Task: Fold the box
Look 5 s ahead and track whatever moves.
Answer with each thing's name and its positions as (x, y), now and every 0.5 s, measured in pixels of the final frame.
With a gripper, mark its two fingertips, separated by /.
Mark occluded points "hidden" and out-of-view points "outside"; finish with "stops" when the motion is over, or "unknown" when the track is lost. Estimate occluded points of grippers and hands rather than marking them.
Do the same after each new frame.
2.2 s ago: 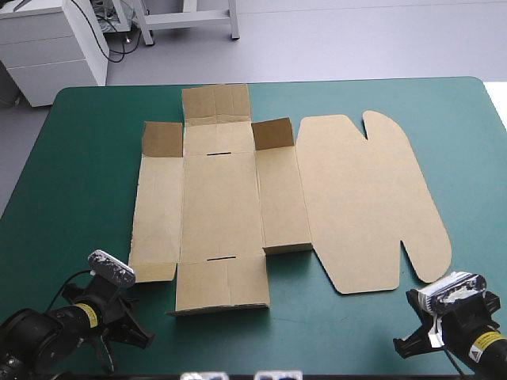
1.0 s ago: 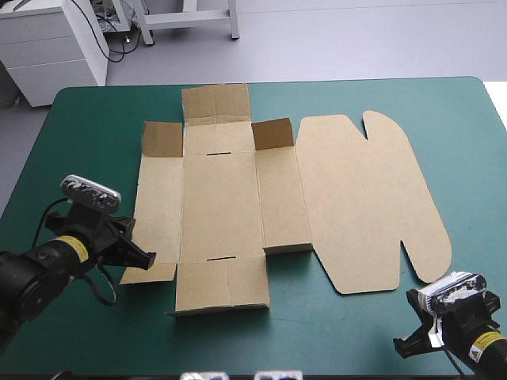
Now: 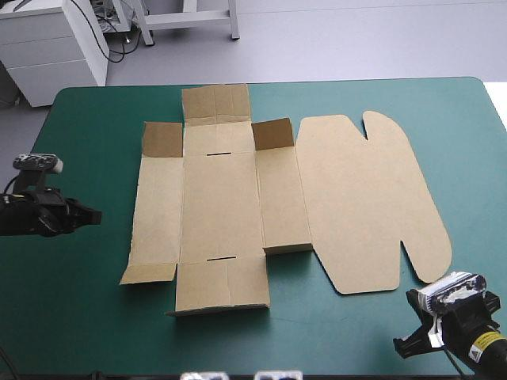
brown cardboard box: (282, 204) (282, 204) (282, 204) (282, 204) (283, 204) (284, 204) (290, 203) (303, 201) (314, 206) (289, 226) (290, 214)
left gripper: (101, 215)/(94, 221) (112, 225)/(103, 231) (124, 234)/(111, 241) (135, 243)/(120, 252) (152, 232)/(136, 245) (173, 229)/(161, 238) (175, 217)/(171, 221) (187, 176)/(183, 177) (219, 126)/(216, 122) (239, 122)/(239, 115) (241, 114)/(241, 107)

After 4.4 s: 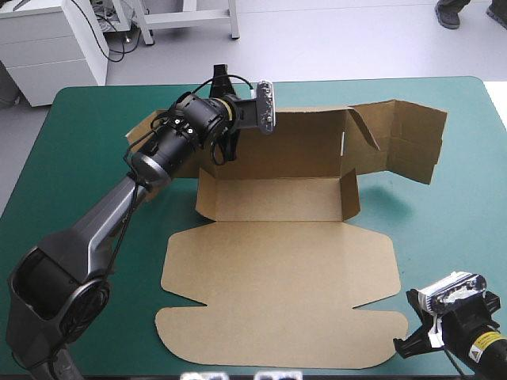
brown cardboard box: (288, 228) (290, 216) (291, 204) (291, 192) (290, 182) (289, 185) (288, 188) stops
left gripper: (238, 123)/(238, 116) (241, 115)/(241, 109) (243, 107)/(243, 101) (245, 100)/(245, 94) (245, 97)/(245, 91) (243, 104)/(243, 98) (242, 112)/(242, 105) stops
right gripper: (413, 332)/(421, 311) (413, 332)/(421, 311) (413, 332)/(421, 311) (413, 332)/(421, 311) (413, 326)/(422, 303) (415, 292)/(426, 262) (417, 258)/(430, 221) (397, 187)/(406, 164) (378, 117)/(381, 108) (384, 123)/(387, 114) (396, 147)/(400, 135)

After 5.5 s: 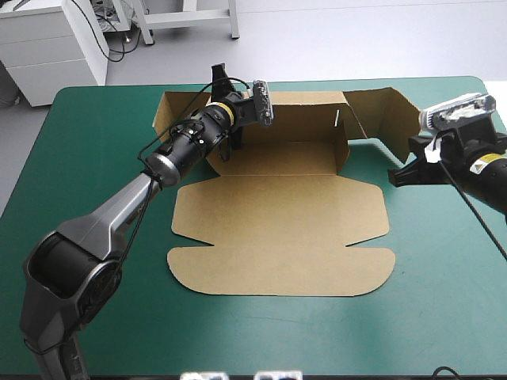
brown cardboard box: (284, 189) (284, 189) (284, 189) (284, 189) (284, 189) (284, 191) (284, 198) (285, 221) (285, 243) (283, 262) (277, 267)
left gripper: (239, 111)/(238, 104) (239, 111)/(238, 104) (239, 111)/(238, 104) (239, 111)/(238, 104) (239, 111)/(238, 104) (239, 113)/(238, 106) (237, 119)/(237, 113) (240, 140)/(240, 134) (241, 163)/(241, 156) (240, 169)/(240, 163) (239, 169)/(239, 162)
right gripper: (408, 171)/(414, 156) (388, 130)/(392, 120) (371, 102)/(374, 95) (368, 136)/(369, 130) (370, 170)/(372, 165) (386, 183)/(389, 174) (413, 204)/(420, 187) stops

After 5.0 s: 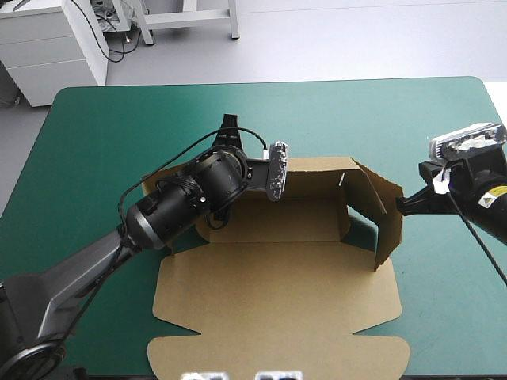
left gripper: (238, 169)/(238, 162) (236, 163)/(236, 157) (235, 157)/(235, 151) (234, 157)/(234, 150) (234, 157)/(234, 150) (234, 157)/(234, 150) (234, 157)/(234, 150) (234, 157)/(234, 150) (234, 157)/(234, 150) (233, 158)/(233, 151) (236, 175)/(237, 157)
right gripper: (414, 200)/(421, 184) (410, 195)/(417, 179) (401, 165)/(405, 152) (387, 136)/(390, 128) (371, 142)/(374, 137) (359, 168)/(361, 163) (347, 209)/(347, 200) (348, 239)/(338, 214) (342, 233)/(330, 210) (331, 213)/(335, 195) (325, 206)/(335, 190)

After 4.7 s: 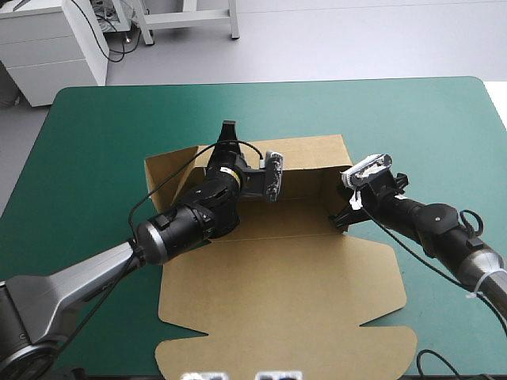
brown cardboard box: (274, 258) (283, 269) (289, 277) (290, 277) (290, 277) (290, 277) (293, 277) (299, 270) (299, 266) (295, 257) (293, 249)
left gripper: (232, 159)/(232, 151) (240, 187)/(242, 161) (248, 215)/(252, 173) (253, 233)/(256, 186) (202, 193)/(200, 156) (132, 149)/(139, 130) (119, 142)/(124, 127) stops
right gripper: (326, 204)/(337, 188) (325, 206)/(334, 191) (324, 208)/(333, 193) (324, 208)/(333, 193) (324, 208)/(333, 193) (325, 208)/(333, 194) (330, 206)/(337, 197) (344, 195)/(350, 192) (348, 186)/(355, 184) (338, 179)/(345, 177) (327, 161)/(340, 159)

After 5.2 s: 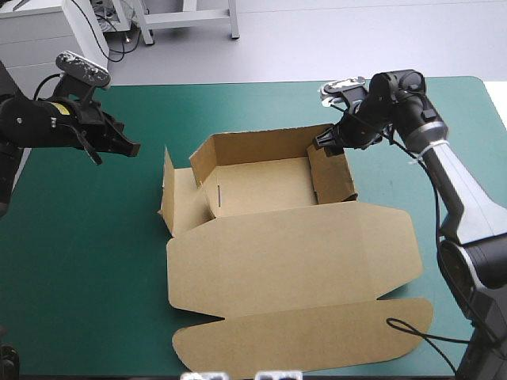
brown cardboard box: (292, 249) (292, 249) (294, 249) (295, 249) (296, 249) (308, 230) (328, 204) (331, 197) (338, 198) (341, 194) (341, 188)
left gripper: (119, 142)/(124, 127) (119, 145)/(124, 130) (119, 146)/(124, 131) (119, 146)/(124, 133) (120, 147)/(124, 135) (114, 143)/(118, 135) (97, 140)/(99, 135) (141, 176)/(142, 172) (201, 170)/(201, 166) (225, 149)/(225, 143) (231, 138)/(230, 127)
right gripper: (326, 155)/(342, 153) (334, 144)/(351, 144) (335, 155)/(348, 154) (335, 167)/(345, 165) (336, 179)/(342, 175) (357, 151)/(363, 148) (399, 126)/(406, 124) (412, 122)/(419, 119) (413, 122)/(420, 120) (405, 119)/(412, 116) (398, 116)/(406, 114)

